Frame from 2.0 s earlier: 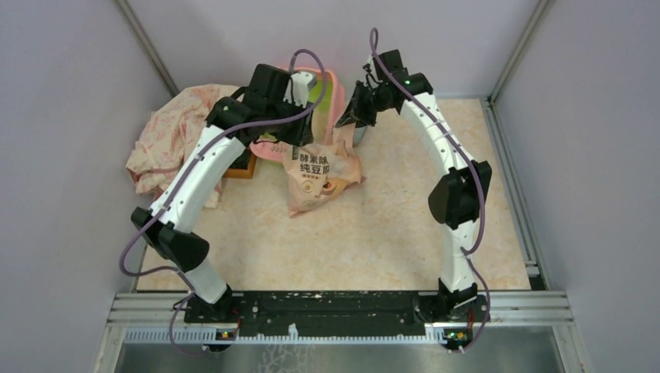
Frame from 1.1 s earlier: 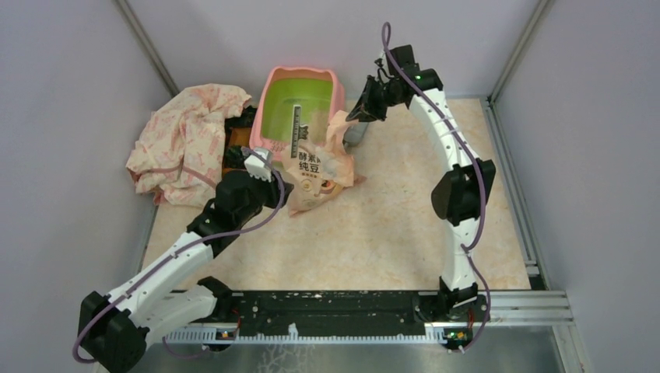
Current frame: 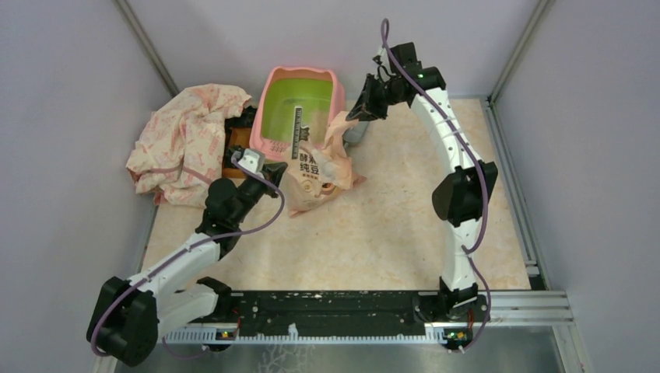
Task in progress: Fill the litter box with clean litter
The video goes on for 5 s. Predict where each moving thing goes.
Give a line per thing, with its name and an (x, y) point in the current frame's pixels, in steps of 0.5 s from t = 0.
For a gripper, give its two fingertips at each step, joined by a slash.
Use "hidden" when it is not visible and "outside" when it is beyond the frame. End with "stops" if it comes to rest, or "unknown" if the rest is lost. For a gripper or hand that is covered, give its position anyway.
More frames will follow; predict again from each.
peach cat litter bag: (321, 165) (321, 165) (321, 165) (321, 165) (322, 164) (326, 164) (341, 162) (347, 159) (347, 160) (345, 162) (343, 163)
white bag sealing clip: (295, 131) (295, 131) (295, 131) (295, 131) (298, 133) (305, 136) (324, 146) (338, 154) stops
robot's left gripper: (287, 164)/(287, 164) (291, 168)/(293, 169) (292, 165)/(295, 166) (275, 159)/(275, 159) (290, 166)/(290, 166) (304, 177)/(304, 177) (336, 193)/(336, 193) (354, 203)/(354, 203) (336, 182)/(336, 182) (316, 164)/(316, 164) (307, 147)/(309, 148)
robot's right gripper: (348, 120)/(348, 120) (349, 116)/(355, 119) (370, 132)/(387, 137) (357, 201)/(366, 205) (344, 193)/(347, 197) (341, 191)/(345, 195) (353, 172)/(358, 177) (347, 154)/(356, 160) (377, 148)/(398, 150) (357, 167)/(381, 156) (352, 146)/(380, 135)

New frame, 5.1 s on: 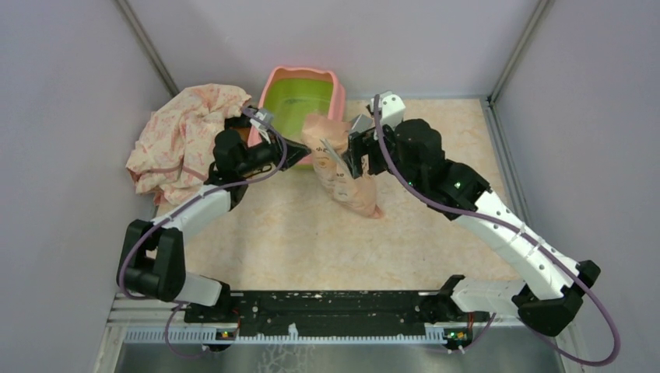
peach cat litter bag: (342, 164) (342, 164) (342, 164) (342, 164) (341, 163) (339, 163) (339, 163) (339, 163) (340, 162) (344, 165) (339, 178)
white bag sealing clip: (336, 157) (336, 156) (336, 156) (336, 157) (335, 157) (332, 159) (332, 159) (332, 159) (333, 157) (337, 150) (344, 170)
robot's left gripper: (307, 147)/(310, 149) (314, 146)/(315, 150) (318, 145)/(318, 149) (323, 151)/(323, 151) (317, 140)/(320, 148) (287, 136)/(297, 146) (302, 139)/(309, 152) (310, 135)/(311, 152) (324, 144)/(324, 144) (333, 153)/(333, 153) (330, 172)/(330, 172)
robot's right gripper: (343, 154)/(369, 141) (328, 159)/(353, 143) (347, 179)/(373, 166) (364, 198)/(390, 189) (366, 202)/(393, 192) (363, 206)/(390, 195) (362, 207)/(389, 195) (360, 205)/(387, 194) (361, 207)/(388, 196) (368, 208)/(396, 201) (372, 204)/(400, 197)

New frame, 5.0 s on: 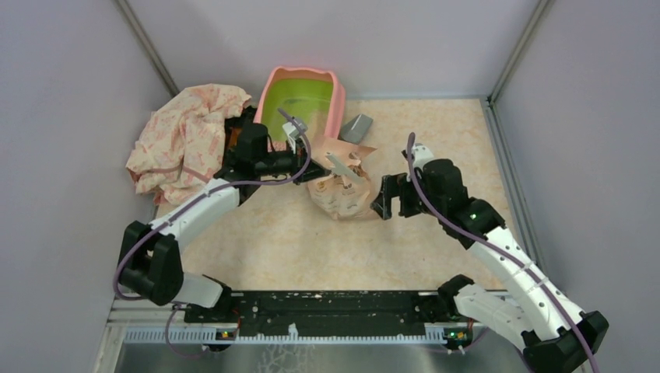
peach cat litter bag: (339, 178) (320, 182) (309, 185) (307, 185) (307, 185) (307, 186) (305, 186) (302, 186) (300, 190) (299, 195) (299, 197)
white bag sealing clip: (344, 170) (323, 169) (313, 169) (312, 170) (311, 170) (321, 170) (345, 170) (361, 165) (347, 180) (313, 222) (285, 254)
robot's left gripper: (329, 172)/(329, 172) (297, 168)/(297, 168) (295, 169)/(295, 169) (293, 169)/(293, 169) (293, 169)/(293, 169) (293, 169)/(293, 169) (292, 172)/(292, 172) (290, 172)/(290, 172) (282, 162)/(286, 164) (272, 155)/(277, 158) (273, 160)/(277, 162)
robot's right gripper: (372, 204)/(400, 196) (359, 186)/(377, 171) (321, 179)/(335, 157) (304, 172)/(320, 145) (295, 178)/(304, 160) (320, 163)/(321, 160) (331, 168)/(332, 166) (347, 145)/(349, 144) (332, 171)/(333, 169) (303, 185)/(304, 184) (263, 248)/(263, 246)

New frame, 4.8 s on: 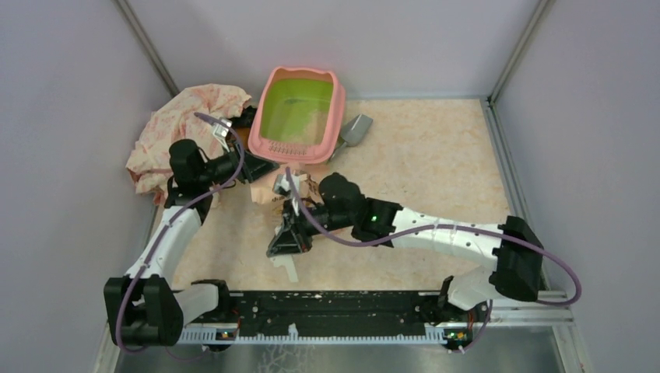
white bag sealing clip: (286, 261) (284, 245) (289, 226) (288, 216) (282, 202) (280, 191) (285, 185) (286, 180) (283, 178) (285, 173) (295, 160)
robot's left gripper: (275, 162)/(278, 164) (256, 143)/(266, 148) (252, 176)/(257, 180) (263, 205)/(266, 208) (269, 220)/(272, 224) (271, 222)/(274, 225) (270, 214)/(273, 220) (267, 195)/(268, 204) (265, 190)/(265, 195) (271, 192)/(271, 192) (276, 177)/(276, 177)
robot's right gripper: (268, 247)/(268, 245) (266, 234)/(267, 233) (271, 214)/(272, 212) (272, 204)/(273, 203) (268, 187)/(269, 185) (265, 181)/(266, 180) (276, 166)/(277, 165) (279, 157)/(279, 156) (271, 160)/(271, 159) (271, 159)/(272, 158) (308, 164)/(318, 147)

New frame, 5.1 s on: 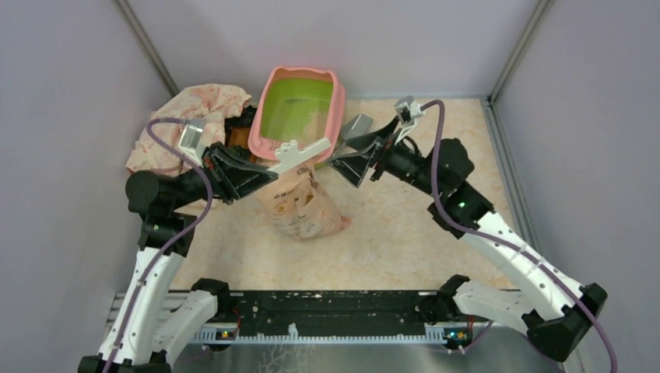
white bag sealing clip: (299, 156) (321, 185) (337, 253) (335, 268) (334, 276) (335, 276) (336, 277) (334, 281) (335, 275) (345, 242) (341, 197)
robot's left gripper: (278, 172)/(278, 172) (311, 193)/(311, 194) (317, 247)/(317, 249) (313, 262)/(312, 264) (313, 265)/(313, 268) (315, 264)/(314, 267) (316, 264)/(315, 266) (315, 265)/(315, 267) (316, 250)/(314, 262) (284, 191)/(298, 215) (258, 190)/(288, 201)
robot's right gripper: (327, 158)/(345, 141) (360, 210)/(376, 182) (367, 241)/(373, 216) (355, 243)/(358, 229) (345, 260)/(347, 246) (339, 273)/(341, 259) (335, 275)/(336, 263) (333, 271)/(333, 269) (332, 267)/(332, 266) (346, 230)/(346, 229) (354, 208)/(355, 207)

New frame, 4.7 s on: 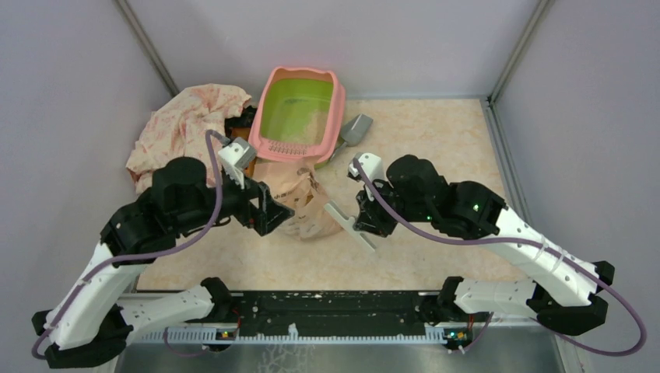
white bag sealing clip: (352, 228) (331, 170) (293, 125) (278, 122) (272, 130) (272, 142) (278, 159) (288, 171) (288, 162) (288, 151) (298, 128)
robot's left gripper: (271, 192)/(294, 211) (235, 185)/(268, 191) (244, 184)/(276, 191) (251, 186)/(281, 195) (250, 189)/(279, 198) (240, 191)/(270, 198) (243, 193)/(274, 201) (265, 187)/(293, 199) (271, 189)/(275, 190) (259, 174)/(260, 174) (261, 165)/(274, 169)
robot's right gripper: (356, 223)/(357, 222) (340, 182)/(341, 181) (299, 116)/(300, 115) (284, 122)/(284, 121) (278, 130)/(278, 129) (278, 139)/(278, 138) (283, 156)/(283, 155) (293, 168)/(293, 167) (295, 162)/(295, 161) (295, 152)/(295, 151) (305, 124)/(306, 124)

